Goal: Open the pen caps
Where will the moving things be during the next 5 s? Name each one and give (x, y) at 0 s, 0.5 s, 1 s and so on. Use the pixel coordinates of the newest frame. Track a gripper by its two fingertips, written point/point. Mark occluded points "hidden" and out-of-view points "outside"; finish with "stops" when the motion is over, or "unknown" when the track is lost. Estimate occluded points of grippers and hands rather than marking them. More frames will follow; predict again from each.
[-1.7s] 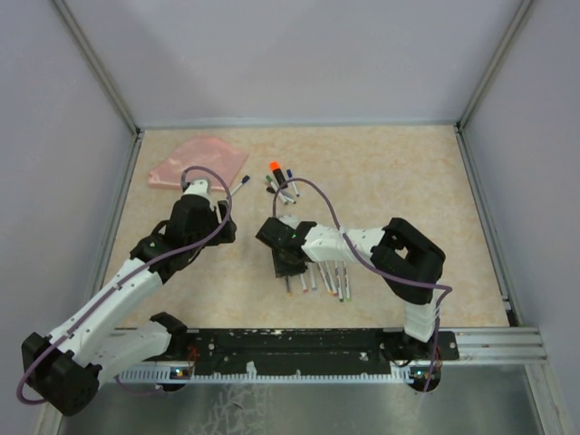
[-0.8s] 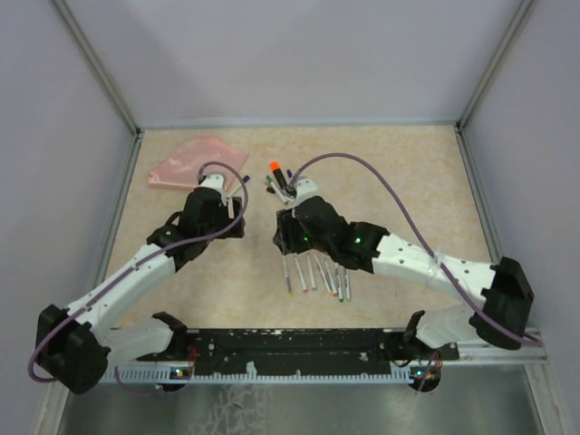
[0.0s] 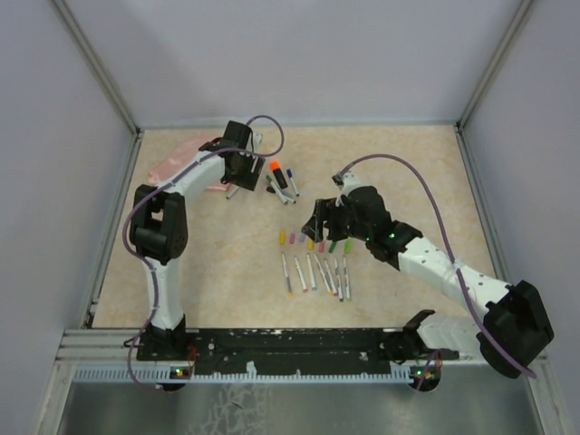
white pen with dark blue tip: (236, 189) (236, 189) (236, 191) (236, 195) (246, 203) (259, 212) (274, 218) (288, 223) (290, 225) stops
dark blue pen cap: hidden hidden hidden hidden hidden (258, 192) (273, 198) (288, 203) (289, 205) stops
robot's left gripper: (231, 182)/(252, 188) (237, 178)/(248, 182) (236, 185)/(240, 186) (239, 192)/(239, 192) (249, 197)/(249, 197) (259, 204)/(259, 204) (282, 212)/(282, 212) (290, 215)/(290, 215) (283, 211)/(290, 215) (287, 199)/(293, 202) (296, 209)/(297, 210)
robot's right gripper: (303, 228)/(323, 224) (306, 223)/(325, 220) (305, 224)/(324, 220) (303, 226)/(321, 223) (297, 222)/(309, 217) (286, 223)/(295, 215) (281, 231)/(289, 225) (281, 231)/(285, 228) (282, 231)/(282, 230) (281, 234)/(282, 234) (284, 237)/(284, 237)

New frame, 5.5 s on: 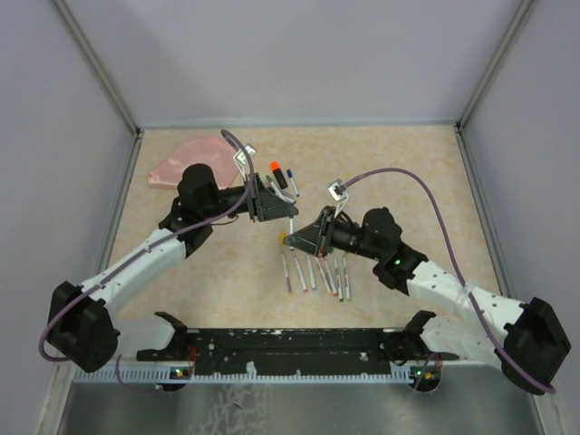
white pen with dark blue tip: (292, 230) (293, 231) (295, 227) (295, 219) (295, 212) (291, 226) (290, 246) (293, 251) stops
dark blue pen cap: (291, 210) (291, 210) (292, 206) (292, 196) (292, 186) (269, 143) (240, 122) (253, 203) (263, 245) (267, 243) (270, 242)
robot's left gripper: (298, 211)/(298, 211) (298, 212)/(299, 212) (298, 206)/(298, 206) (297, 185)/(297, 185) (295, 181)/(296, 181) (248, 119)/(249, 118) (242, 113)/(243, 113) (253, 201)/(254, 200) (262, 244)/(264, 244) (266, 240)/(269, 240) (267, 241)/(274, 239)
robot's right gripper: (284, 239)/(285, 238) (285, 230)/(289, 227) (282, 226)/(282, 226) (283, 209)/(284, 209) (284, 206)/(285, 206) (278, 234)/(279, 234) (279, 245)/(279, 245) (282, 251)/(283, 250) stops

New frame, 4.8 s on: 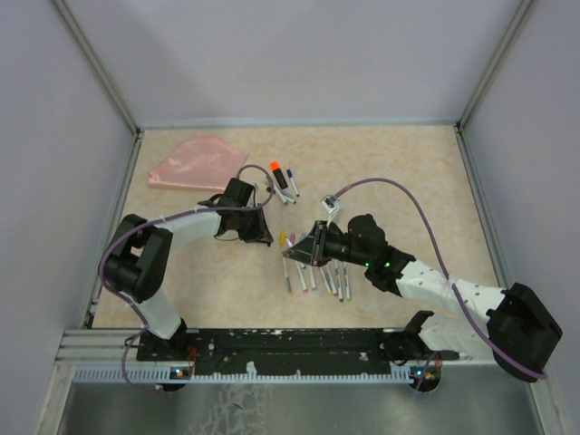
white pen with dark blue tip: (295, 253) (295, 258) (278, 261) (268, 267) (271, 277) (271, 283) (270, 283) (267, 284) stops
robot's left gripper: (268, 241)/(272, 239) (262, 235)/(271, 233) (222, 212)/(248, 207) (206, 231)/(232, 227) (198, 238)/(225, 235) (195, 239)/(222, 236) (195, 239)/(221, 236) (204, 237)/(228, 231) (223, 240)/(247, 231) (222, 238)/(246, 229) (219, 231)/(245, 223)
robot's right gripper: (285, 252)/(286, 252) (285, 257)/(286, 257) (270, 266)/(271, 266) (260, 276)/(261, 275) (271, 282)/(273, 281) (270, 282)/(274, 281) (269, 273)/(274, 272) (290, 210)/(309, 206) (297, 189)/(317, 186) (291, 187)/(302, 186) (291, 184)/(298, 183)

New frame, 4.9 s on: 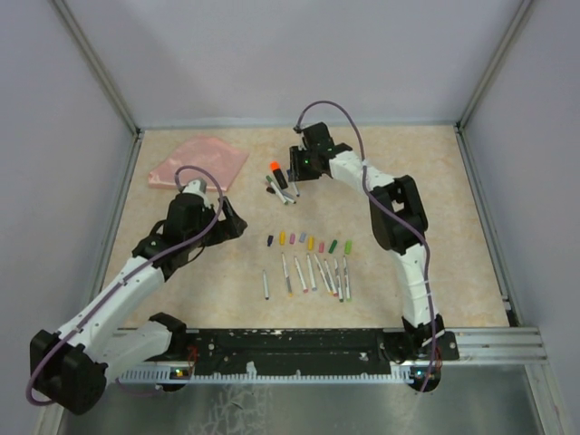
white pen with blue tip: (295, 185) (295, 185) (295, 185) (304, 192) (313, 200) (321, 206) (321, 205) (322, 205) (321, 204) (319, 204) (313, 201)
blue pen cap: (289, 173) (289, 173) (289, 173) (299, 180) (308, 187) (316, 193) (317, 193) (317, 192) (317, 191) (316, 190) (311, 186)
robot's left gripper: (219, 231)/(245, 223) (219, 231)/(245, 224) (219, 229)/(245, 222) (219, 229)/(245, 222) (221, 225)/(246, 219) (225, 225)/(249, 219) (227, 226)/(250, 220) (228, 225)/(251, 219) (231, 225)/(254, 219) (238, 221)/(260, 216) (247, 214)/(265, 210)
robot's right gripper: (290, 181)/(298, 180) (292, 186)/(299, 185) (293, 186)/(299, 185) (300, 185)/(302, 184) (313, 195)/(315, 195) (322, 208)/(323, 208) (322, 208)/(324, 208) (321, 206)/(324, 205) (320, 204)/(321, 203) (318, 202)/(320, 202) (312, 190)/(314, 190)

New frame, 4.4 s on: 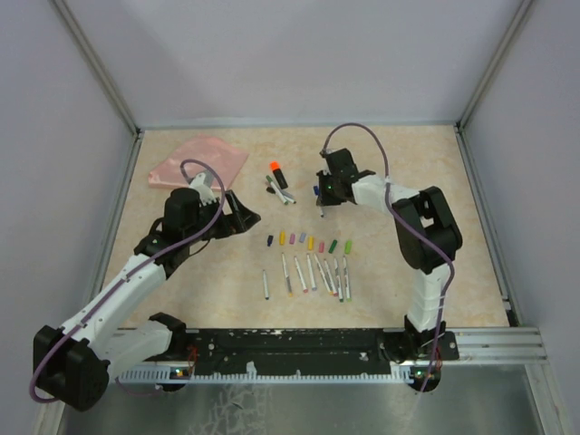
white pen with blue tip: (320, 204) (314, 201) (308, 199) (302, 197) (294, 201) (285, 205) (278, 208) (275, 209) (274, 210) (273, 212) (271, 214)
blue pen cap: (316, 190) (312, 186) (307, 182) (302, 179) (293, 183) (284, 187) (276, 191) (273, 192) (271, 193) stops
robot's left gripper: (237, 222)/(259, 216) (246, 215)/(265, 210) (254, 209)/(269, 204) (264, 205)/(277, 199) (267, 202)/(279, 195) (269, 187)/(281, 180) (271, 187)/(282, 181) (272, 188)/(282, 183) (274, 190)/(280, 186) stops
robot's right gripper: (319, 203)/(320, 203) (313, 191)/(314, 191) (308, 192)/(309, 192) (299, 196)/(300, 196) (285, 200)/(286, 200) (279, 204)/(280, 204) (276, 206)/(277, 206) (274, 208)/(275, 209) (272, 210)/(273, 210) stops

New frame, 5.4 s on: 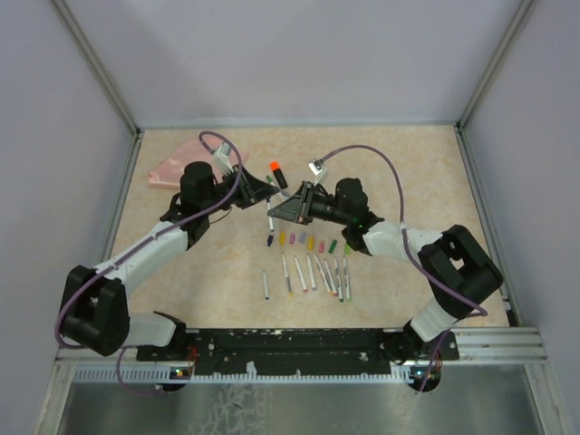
white pen with blue tip: (270, 214) (269, 214) (267, 214) (267, 214) (267, 213) (267, 214) (268, 216) (268, 217) (269, 217) (271, 214) (274, 225)
blue pen cap: (267, 196) (266, 196) (265, 196) (264, 196) (264, 196) (264, 197) (264, 196) (264, 197) (265, 197) (267, 194) (248, 134)
robot's left gripper: (276, 190)/(278, 189) (274, 190)/(276, 189) (272, 189)/(275, 188) (271, 190)/(273, 189) (271, 188)/(273, 187) (272, 190)/(274, 189) (256, 186)/(266, 180) (263, 191)/(267, 188) (269, 193)/(271, 192) (270, 189)/(270, 189) (246, 121)/(246, 121)
robot's right gripper: (268, 213)/(269, 213) (266, 212)/(267, 213) (265, 213)/(266, 213) (263, 213)/(267, 214) (261, 217)/(266, 218) (259, 217)/(259, 217) (260, 218)/(260, 218) (259, 217)/(259, 217) (260, 217)/(260, 217) (261, 217)/(262, 217) (265, 228)/(265, 228)

